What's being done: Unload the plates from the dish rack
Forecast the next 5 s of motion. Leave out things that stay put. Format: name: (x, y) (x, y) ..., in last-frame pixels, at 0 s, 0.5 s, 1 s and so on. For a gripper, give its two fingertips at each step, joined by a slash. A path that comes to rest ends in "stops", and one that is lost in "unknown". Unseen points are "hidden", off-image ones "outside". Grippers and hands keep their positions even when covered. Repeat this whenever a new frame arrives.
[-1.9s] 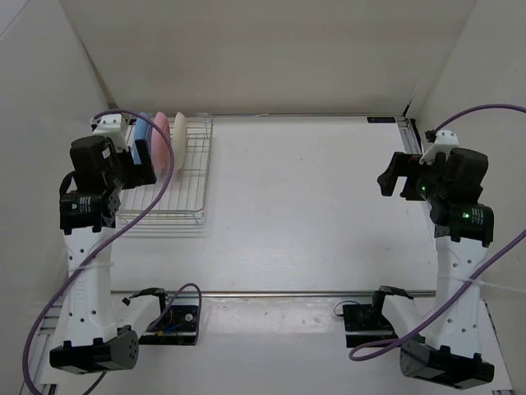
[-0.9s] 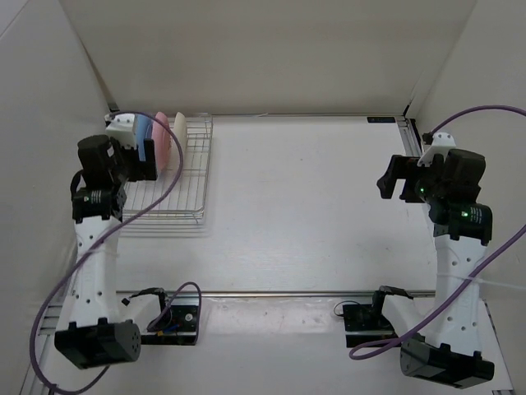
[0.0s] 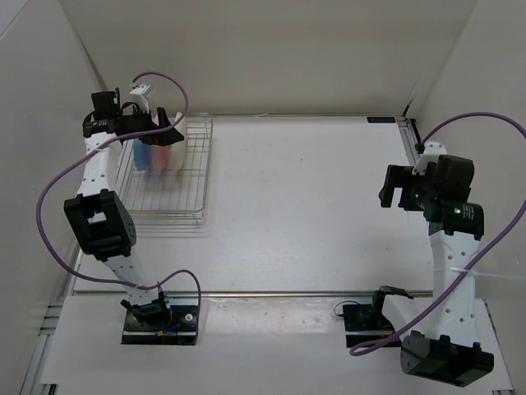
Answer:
cream plate: (179, 142) (179, 142) (179, 142) (180, 142) (169, 113) (197, 122) (243, 154) (286, 181) (303, 183) (302, 181) (311, 156)
robot's left gripper: (168, 134)/(183, 137) (170, 136)/(185, 138) (180, 137)/(185, 138) (182, 138)/(184, 138) (178, 114)/(179, 114) (200, 134)/(201, 135) (229, 217)/(228, 219) (271, 213)/(270, 214) (291, 213)/(290, 215) (290, 204)/(283, 215) (271, 156)/(265, 185)
robot's right gripper: (381, 194)/(414, 195) (382, 196)/(414, 197) (381, 198)/(413, 199) (381, 199)/(413, 200) (380, 199)/(412, 200) (377, 189)/(408, 190) (355, 157)/(382, 151) (325, 164)/(344, 150) (330, 174)/(336, 169) (330, 168)/(330, 168) (333, 147)/(333, 147)

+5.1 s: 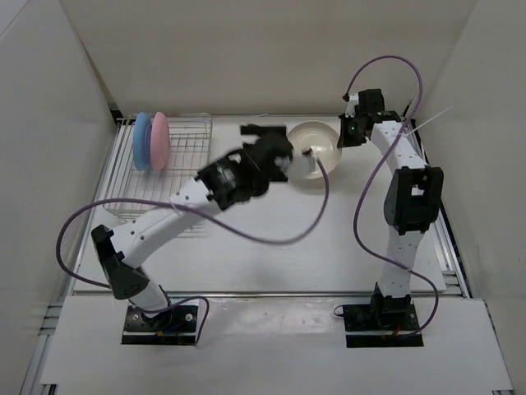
cream plate: (313, 150) (322, 161) stops
blue plate: (143, 142) hidden (143, 142) (143, 142) (143, 142) (143, 142) (143, 140) (142, 138) (141, 117) (197, 129) (242, 166)
robot's left gripper: (252, 127)/(254, 158) (141, 127)/(171, 141) (121, 134)/(151, 138) (106, 129)/(129, 131) (121, 132)/(134, 131) (134, 132)/(145, 131) (138, 132)/(139, 131) (138, 132)/(139, 132) (119, 91)/(120, 91) (214, 139)/(214, 139) (236, 222)/(236, 223)
robot's right gripper: (340, 146)/(340, 146) (345, 158)/(351, 158) (343, 158)/(360, 158) (352, 155)/(377, 150) (356, 180)/(382, 173) (356, 179)/(381, 172) (355, 179)/(380, 172) (354, 180)/(378, 174) (351, 181)/(374, 175) (352, 171)/(376, 162) (338, 174)/(358, 160)

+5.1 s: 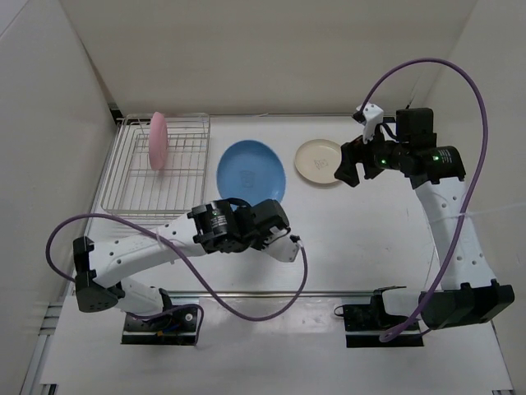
blue plate: (251, 174) (300, 188) (306, 179) (308, 167) (311, 158) (324, 142) (321, 152) (322, 156) stops
robot's left gripper: (247, 217)/(247, 218) (287, 226)/(287, 227) (300, 221)/(299, 221) (301, 196)/(296, 206) (300, 154)/(295, 183) (165, 102)/(193, 121) (149, 130)/(178, 136) (151, 128)/(180, 134) (139, 145)/(167, 147) (135, 140)/(157, 142) (143, 133)/(156, 133)
robot's right gripper: (335, 174)/(356, 160) (329, 167)/(348, 151) (333, 164)/(333, 164) (338, 152)/(338, 152) (343, 151)/(343, 151) (353, 140)/(353, 140) (349, 151)/(349, 151) (349, 155)/(349, 155) (343, 153)/(360, 154) (358, 133)/(380, 132) (352, 153)/(372, 151)

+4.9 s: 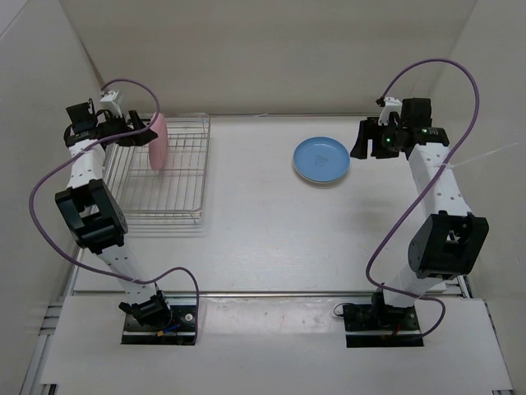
pink plate: (158, 142) (158, 142) (155, 137) (143, 107) (187, 126) (256, 146) (301, 161) (314, 170) (311, 172) (309, 171) (314, 166)
robot's left gripper: (142, 134)/(157, 135) (148, 136)/(158, 136) (155, 137)/(156, 137) (144, 99)/(145, 100) (196, 171)/(196, 172) (237, 175)/(236, 175) (290, 191)/(289, 191) (294, 198)/(293, 199) (293, 199)/(292, 200) (291, 200)/(290, 201) (300, 181)/(280, 199)
robot's right gripper: (352, 154)/(372, 153) (351, 152)/(371, 150) (351, 152)/(371, 150) (349, 153)/(369, 151) (344, 154)/(362, 150) (329, 159)/(345, 142) (332, 165)/(349, 146) (332, 165)/(350, 147) (335, 160)/(350, 146) (341, 154)/(341, 154) (345, 155)/(345, 155)

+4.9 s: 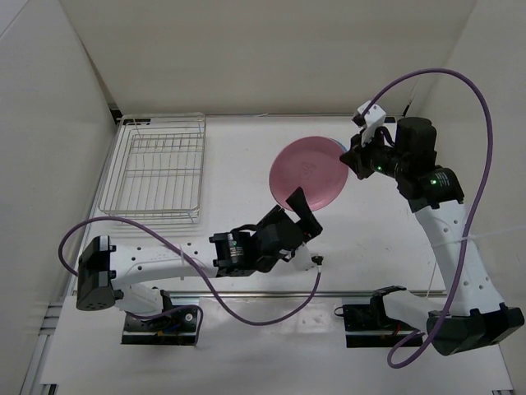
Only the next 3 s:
pink plate: (309, 174) (334, 138) (332, 133) (327, 146) (323, 148) (321, 152) (321, 156)
robot's left gripper: (301, 189)/(281, 206) (217, 45)/(236, 78) (121, 122)/(153, 128) (136, 123)/(167, 125) (132, 127)/(164, 128) (135, 128)/(166, 130) (138, 133)/(169, 136)
robot's right gripper: (342, 156)/(342, 156) (366, 143)/(366, 143) (362, 138)/(362, 138) (354, 153)/(354, 153) (350, 150)/(350, 150) (347, 153)/(348, 154) (337, 153)/(354, 157)

